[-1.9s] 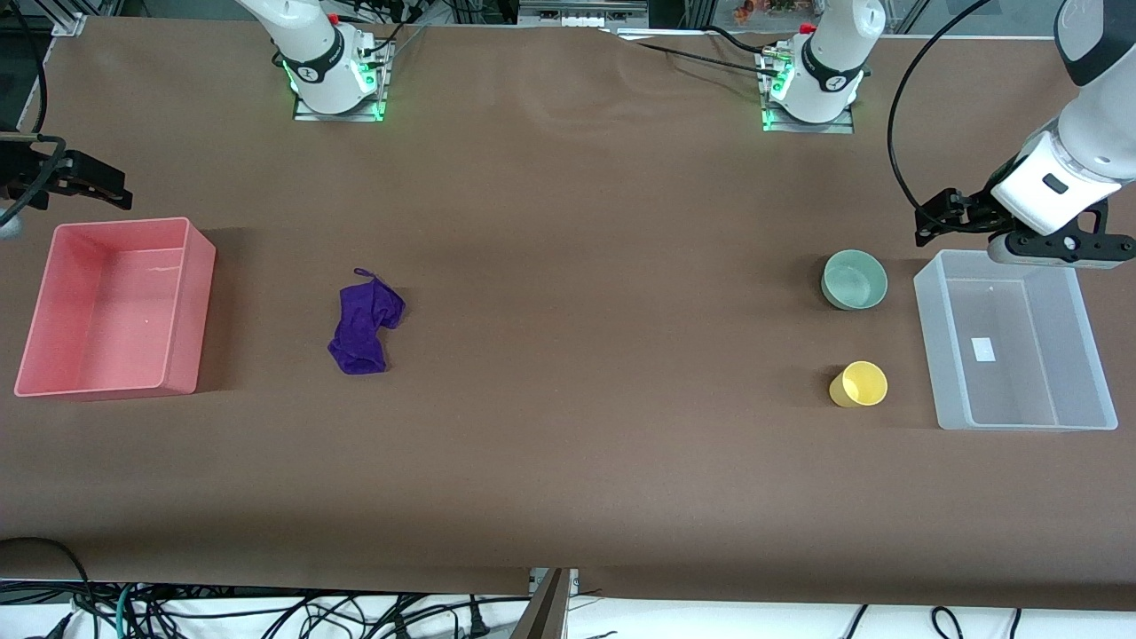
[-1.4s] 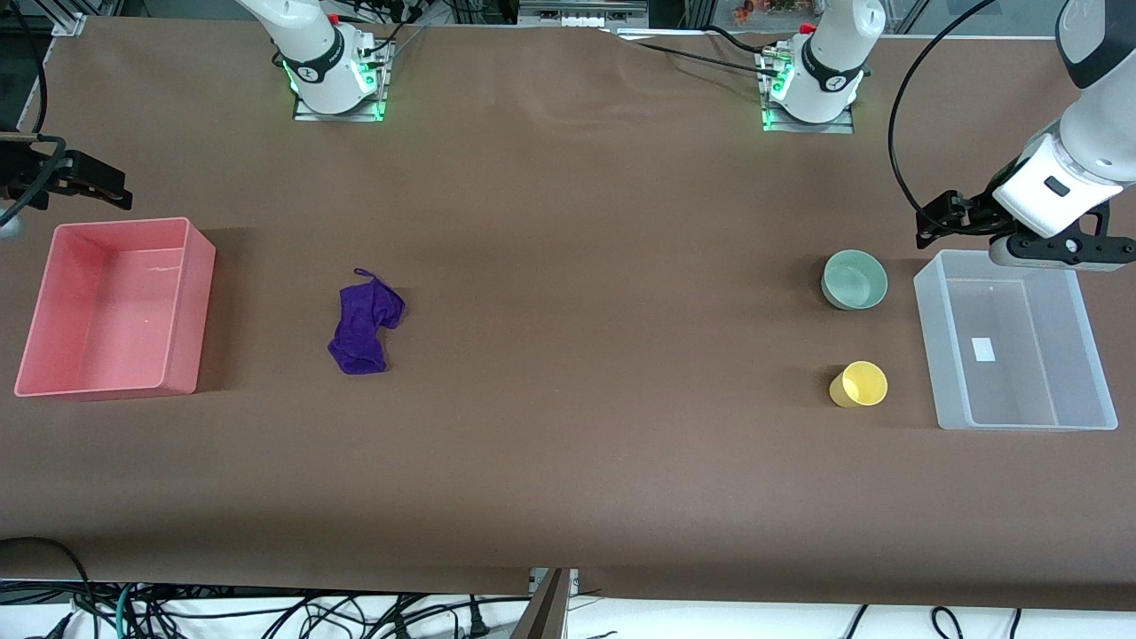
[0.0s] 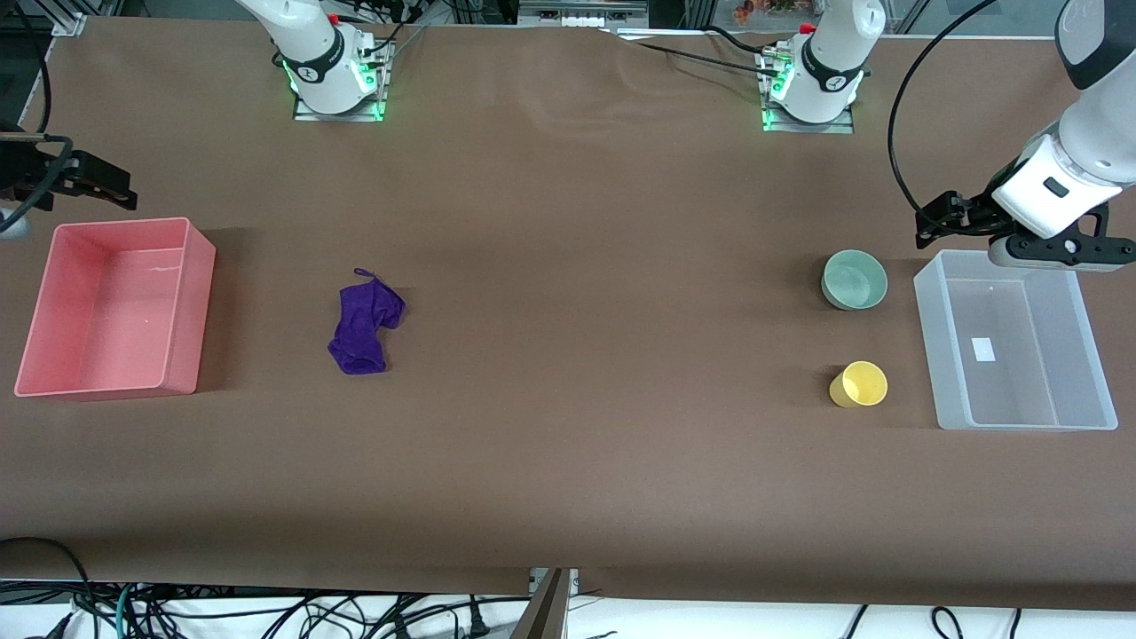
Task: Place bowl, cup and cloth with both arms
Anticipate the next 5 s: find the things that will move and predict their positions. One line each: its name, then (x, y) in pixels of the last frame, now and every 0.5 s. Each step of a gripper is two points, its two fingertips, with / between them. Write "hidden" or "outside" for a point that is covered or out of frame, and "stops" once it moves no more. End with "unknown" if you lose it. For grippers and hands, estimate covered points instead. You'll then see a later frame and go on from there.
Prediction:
purple cloth: (364, 325) (364, 325) (364, 325) (364, 325) (364, 325) (365, 326) (341, 318) (311, 308) (267, 295) (109, 256) (108, 262)
green bowl: (854, 279) (854, 279) (854, 279) (854, 279) (854, 279) (854, 279) (868, 273) (885, 266) (913, 258) (1021, 264) (1004, 291)
robot's left gripper: (920, 245)/(987, 249) (919, 245)/(986, 249) (903, 250)/(961, 263) (879, 276)/(922, 307) (872, 285)/(905, 322) (863, 292)/(890, 328) (861, 298)/(872, 316) (864, 303)/(865, 304) (935, 294)/(935, 295) (1040, 299)/(1041, 301) (1016, 324)/(1016, 325)
robot's right gripper: (55, 203)/(132, 203) (149, 221)/(221, 228) (269, 276)/(330, 281) (310, 293)/(362, 297) (331, 293)/(379, 297) (344, 302)/(390, 303) (353, 303)/(385, 303) (347, 302)/(350, 302) (245, 270)/(250, 269) (79, 228)/(83, 226) (83, 241)/(87, 240)

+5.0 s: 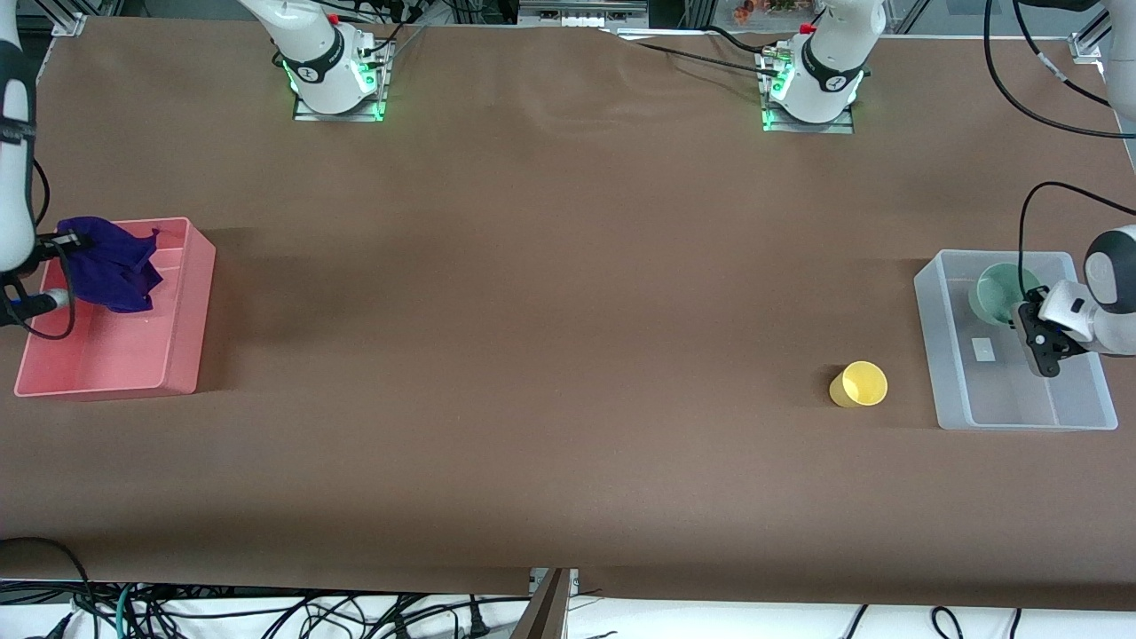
purple cloth: (108, 263) (124, 273) (139, 284) (151, 291) stops
yellow cup: (859, 383) (859, 383) (859, 383) (859, 383) (859, 383) (854, 383) (889, 352) (972, 302) (1005, 287) (1002, 291) (996, 295)
robot's left gripper: (1015, 326)/(1015, 327) (1017, 327)/(1028, 353) (1012, 318)/(1049, 362) (889, 352)/(938, 377) (859, 385)/(905, 402) (857, 389)/(869, 394) (893, 373)/(894, 374) (1001, 313)/(1003, 314) (1022, 296)/(1024, 297) (1006, 302)/(1008, 303) (1010, 309)/(1012, 310)
robot's right gripper: (84, 242)/(88, 241) (113, 266)/(117, 265) (89, 281)/(122, 270) (56, 284)/(114, 264) (113, 261)/(180, 248) (80, 232)/(155, 219) (34, 216)/(113, 207) (52, 215)/(129, 209) stops

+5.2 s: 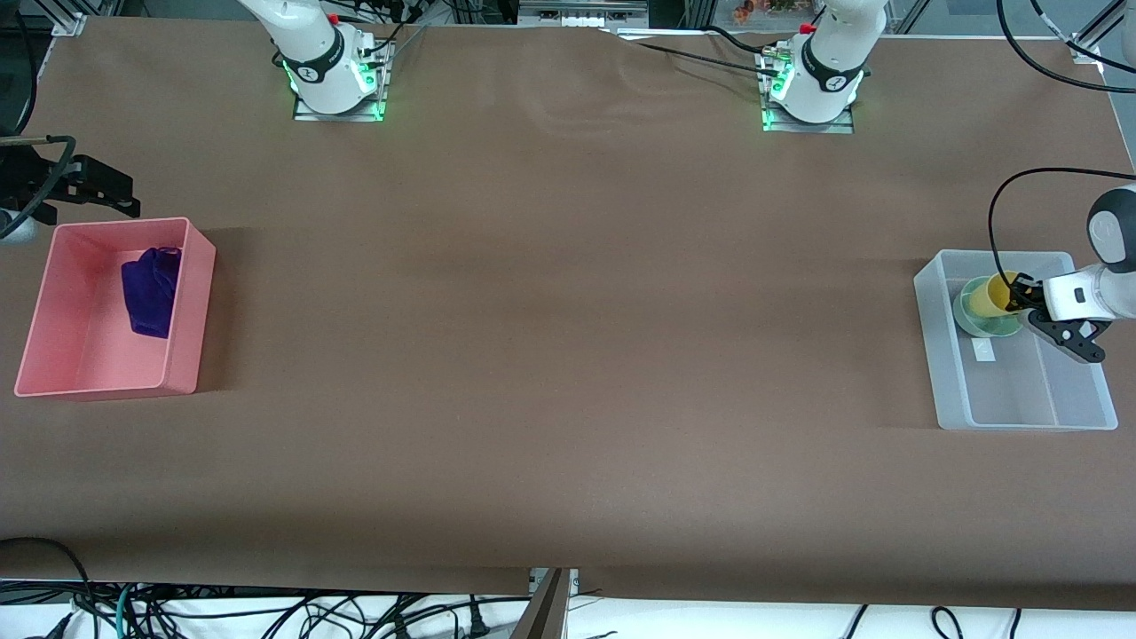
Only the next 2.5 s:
robot's left gripper: (1010, 309)/(1013, 311) (1020, 296)/(1055, 320) (991, 260)/(1049, 288) (945, 254)/(1015, 270) (930, 250)/(998, 257) (916, 238)/(983, 243)

